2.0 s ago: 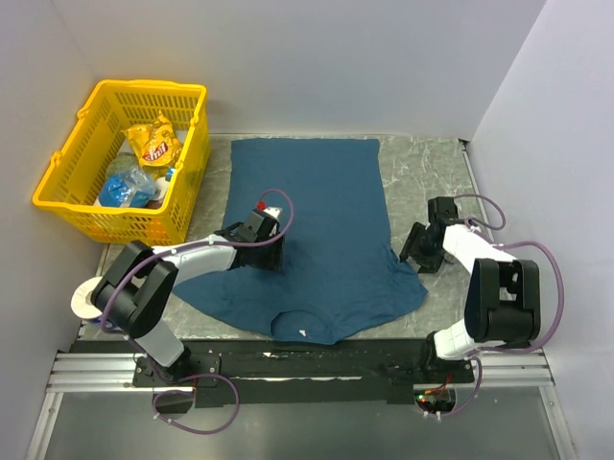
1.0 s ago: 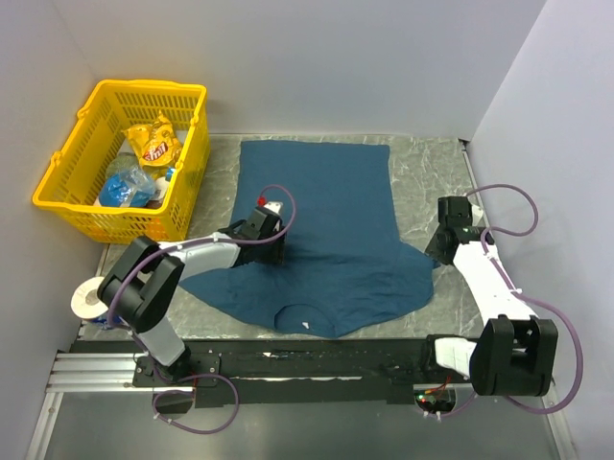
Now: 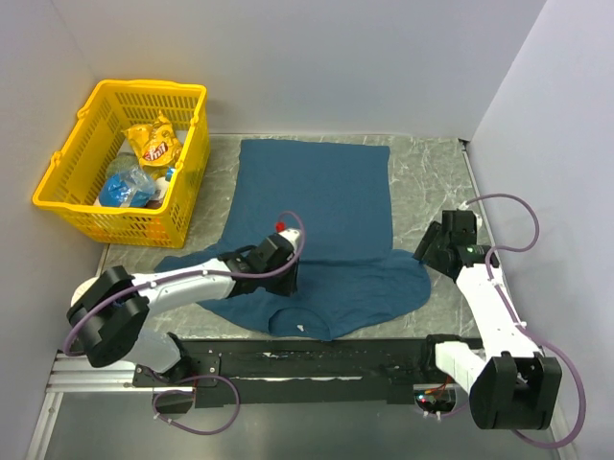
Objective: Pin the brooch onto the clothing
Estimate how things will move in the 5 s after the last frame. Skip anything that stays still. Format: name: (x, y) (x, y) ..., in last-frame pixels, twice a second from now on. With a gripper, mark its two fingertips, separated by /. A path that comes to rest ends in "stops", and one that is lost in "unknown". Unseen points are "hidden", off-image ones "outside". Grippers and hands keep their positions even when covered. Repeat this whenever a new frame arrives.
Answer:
robot's left gripper: (290, 287)/(295, 288) (300, 310)/(300, 310) (294, 319)/(294, 319) (287, 326)/(287, 326) (281, 326)/(281, 326) (276, 327)/(276, 327) (283, 298)/(287, 299) (279, 245)/(293, 247) (276, 220)/(300, 222) (276, 229)/(302, 231) (279, 232)/(304, 234)
robot's right gripper: (419, 256)/(442, 268) (416, 262)/(438, 274) (419, 268)/(436, 277) (420, 279)/(422, 280) (419, 270)/(421, 271) (425, 284)/(427, 284) (433, 248)/(441, 249) (381, 209)/(401, 211) (379, 210)/(401, 213) (411, 231)/(436, 244) (438, 247)/(460, 264)

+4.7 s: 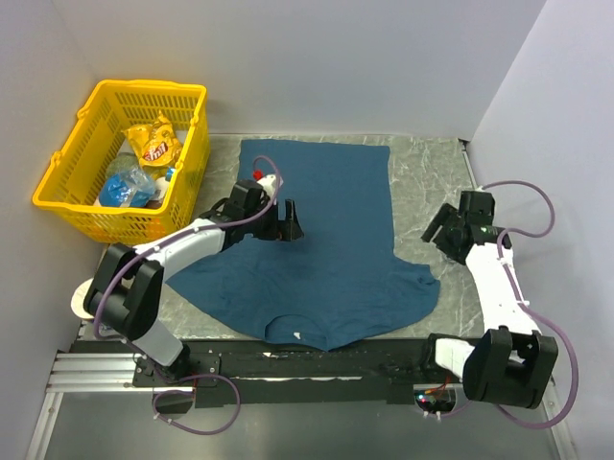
small round brooch: (450, 257) (450, 257) (450, 257) (450, 257) (450, 257) (450, 257) (444, 252) (438, 248) stops
robot's right gripper: (426, 239)/(449, 254) (444, 251)/(465, 269) (444, 253)/(463, 270) (445, 248)/(462, 263) (446, 251)/(460, 262) (448, 252)/(459, 262) (449, 250)/(454, 255) (439, 234)/(444, 238) (434, 224)/(448, 233) (423, 220)/(443, 231) (429, 245)/(449, 257)

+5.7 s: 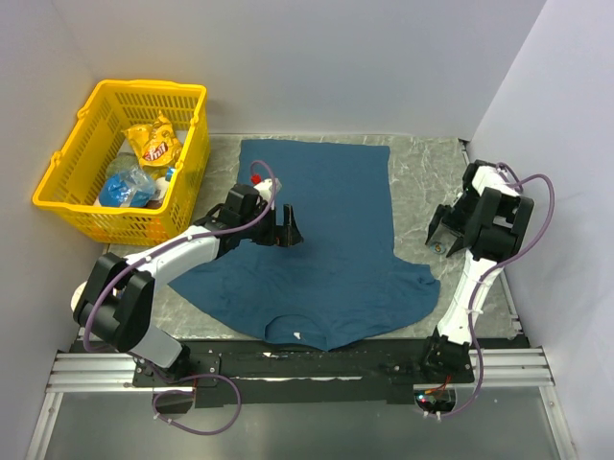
small round brooch: (437, 248) (437, 248) (437, 248) (433, 243) (424, 234) (422, 234) (422, 234) (422, 234) (422, 234) (420, 233) (414, 230)
robot's left gripper: (277, 237)/(302, 240) (276, 237)/(302, 240) (276, 236)/(301, 239) (276, 238)/(301, 241) (274, 239)/(300, 241) (281, 240)/(306, 243) (322, 224)/(343, 229) (363, 220)/(380, 226) stops
robot's right gripper: (427, 245)/(447, 257) (429, 248)/(446, 258) (432, 250)/(443, 256) (435, 249)/(441, 252) (425, 233)/(428, 234) (421, 225)/(429, 228) (409, 229)/(424, 239) (426, 225)/(440, 237) (425, 230)/(435, 241) (423, 230)/(428, 236) (421, 230)/(423, 233)

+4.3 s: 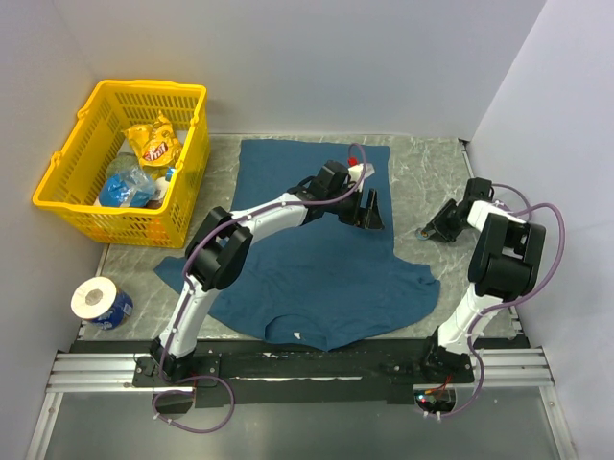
small round brooch: (422, 234) (416, 231) (413, 229) (413, 228) (412, 228) (410, 229) (408, 230) (406, 232) (405, 237) stops
robot's left gripper: (365, 223)/(383, 229) (362, 223)/(381, 229) (360, 222)/(379, 228) (374, 212)/(389, 216) (396, 222)/(397, 223) (398, 219)/(398, 219) (389, 228)/(390, 228) (386, 234)/(387, 235) (393, 222)/(401, 224) (389, 231)/(399, 233) (391, 231)/(400, 233)
robot's right gripper: (424, 230)/(430, 237) (421, 231)/(424, 234) (421, 228)/(421, 229) (420, 225)/(424, 230) (420, 223)/(424, 227) (415, 221)/(420, 225) (408, 223)/(414, 225) (408, 224)/(414, 226) (405, 230)/(412, 232) (411, 230)/(418, 234) (403, 239)/(410, 244)

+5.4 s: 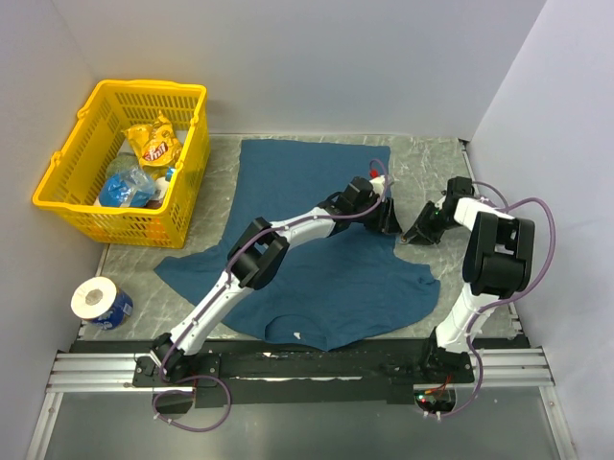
small round brooch: (404, 239) (402, 238) (401, 238) (400, 237) (404, 232) (413, 214) (399, 182) (378, 180) hidden hidden hidden
robot's left gripper: (392, 231)/(400, 233) (393, 231)/(400, 233) (393, 231)/(400, 233) (393, 231)/(400, 233) (393, 231)/(400, 233) (384, 235)/(400, 237) (351, 174)/(365, 173) (331, 183)/(357, 197) (342, 187)/(369, 205) (360, 187)/(382, 204) (376, 191)/(377, 191)
robot's right gripper: (405, 237)/(411, 242) (402, 234)/(407, 238) (402, 236)/(405, 240) (404, 231)/(406, 235) (404, 234)/(404, 234) (423, 215)/(423, 215) (404, 174)/(404, 174) (380, 176)/(380, 176) (379, 182)/(379, 182) stops

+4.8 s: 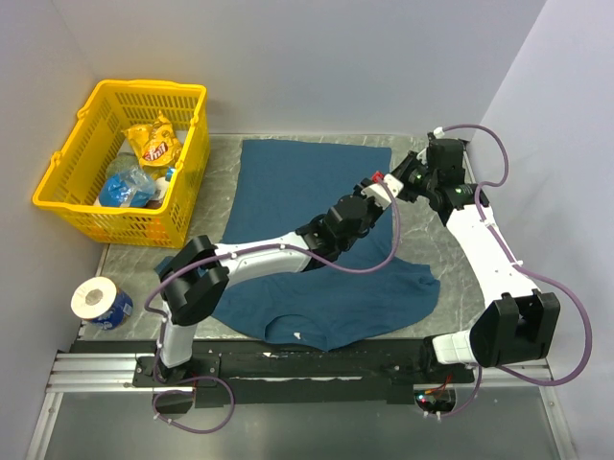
small round brooch: hidden hidden hidden hidden (322, 176) (309, 182) (288, 183) (283, 184) stops
robot's left gripper: (373, 189)/(381, 195) (375, 190)/(375, 190) (359, 198)/(359, 198) (313, 178)/(313, 178) (320, 180)/(320, 180) (294, 179)/(294, 179) (276, 184)/(276, 184) stops
robot's right gripper: (377, 184)/(377, 184) (374, 182)/(378, 185) (371, 174)/(387, 186) (366, 173)/(387, 181) (353, 175)/(369, 172) (328, 183)/(340, 173) (295, 187)/(304, 174) (284, 187)/(291, 176) (282, 188)/(288, 178) (281, 189)/(286, 182) (283, 186)/(285, 184)

